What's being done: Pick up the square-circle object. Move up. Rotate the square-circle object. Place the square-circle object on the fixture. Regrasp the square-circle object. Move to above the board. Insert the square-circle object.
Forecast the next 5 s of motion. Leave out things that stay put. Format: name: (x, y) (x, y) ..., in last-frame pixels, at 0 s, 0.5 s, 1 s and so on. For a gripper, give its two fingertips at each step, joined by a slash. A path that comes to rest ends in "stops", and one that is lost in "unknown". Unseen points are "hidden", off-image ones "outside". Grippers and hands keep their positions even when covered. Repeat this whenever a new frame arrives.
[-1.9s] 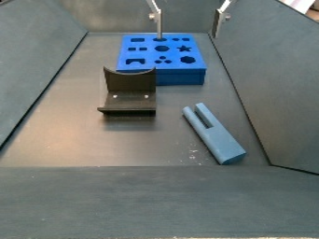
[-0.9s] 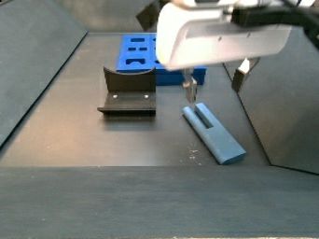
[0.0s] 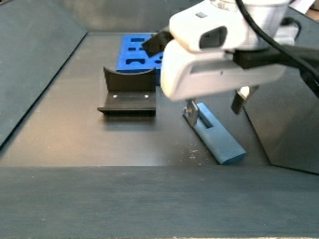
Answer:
light blue square-circle peg: (214, 134) (214, 134) (214, 134) (216, 133) (218, 134) (218, 134) (222, 123) (219, 107) (216, 97) stops
gripper: (195, 122)/(232, 113) (194, 132)/(230, 121) (197, 137)/(230, 125) (208, 137)/(223, 131) (208, 139)/(224, 133) (208, 139)/(224, 133) (210, 127)/(227, 122) (208, 112)/(224, 107) (205, 102)/(221, 99) (204, 100)/(222, 101) (205, 98)/(221, 103)

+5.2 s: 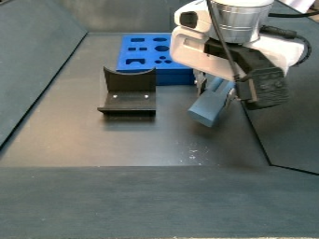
light blue square-circle peg: (216, 97) (216, 98) (217, 98) (218, 99) (217, 100) (218, 101) (218, 101) (217, 101) (215, 103) (214, 112) (213, 115)
gripper: (205, 97)/(221, 104) (207, 96)/(219, 105) (209, 95)/(217, 106) (212, 95)/(214, 106) (214, 95)/(211, 106) (217, 96)/(208, 105) (219, 98)/(206, 103) (221, 99)/(205, 101) (222, 102)/(205, 102) (219, 112)/(203, 113) (229, 106)/(193, 107)

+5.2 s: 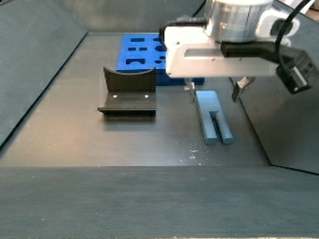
gripper: (231, 100)/(194, 101) (234, 89)/(195, 90) (232, 84)/(198, 93) (227, 82)/(203, 99) (220, 79)/(210, 102) (214, 78)/(217, 103) (208, 78)/(224, 103) (202, 80)/(230, 101) (198, 83)/(234, 98) (196, 86)/(236, 94) (196, 89)/(235, 90)

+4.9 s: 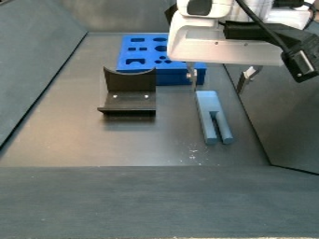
light blue square-circle peg: (213, 116) (213, 116) (213, 116) (213, 116) (213, 113) (214, 108) (217, 95) (220, 83) (223, 69) (231, 49) (223, 35)
gripper: (196, 89)/(236, 91) (196, 96)/(235, 96) (194, 106)/(231, 106) (193, 111)/(230, 111) (193, 114)/(229, 114) (203, 108)/(220, 108) (205, 96)/(222, 96) (206, 84)/(225, 84) (209, 70)/(229, 71) (214, 51)/(235, 52) (208, 34)/(229, 35)

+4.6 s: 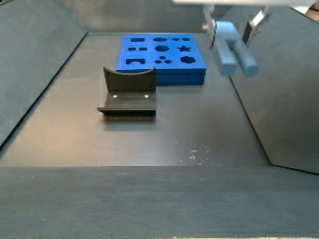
light blue square-circle peg: (232, 45) (221, 32) (196, 27) (178, 25) (160, 23) (146, 23) (132, 24) (130, 46) (130, 63) (129, 75) (129, 75)
gripper: (215, 47)/(236, 48) (205, 33)/(225, 34) (182, 28)/(201, 28) (164, 25)/(182, 26) (148, 23)/(167, 24) (135, 22)/(154, 23) (122, 21)/(141, 22) (121, 44)/(139, 43) (121, 72)/(137, 71) (121, 75)/(137, 75) (108, 63)/(145, 63)

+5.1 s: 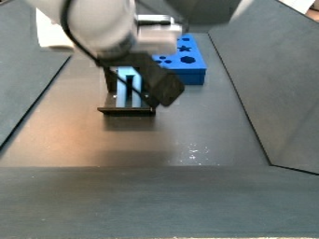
gripper: (107, 57)/(144, 57) (102, 31)/(144, 31) (125, 33)/(166, 32) (145, 33)/(186, 33) (162, 49)/(195, 53) (165, 51)/(194, 57) (167, 53)/(191, 58) (169, 57)/(185, 55) (174, 60)/(180, 48) (179, 62)/(179, 47) (179, 62)/(181, 47)

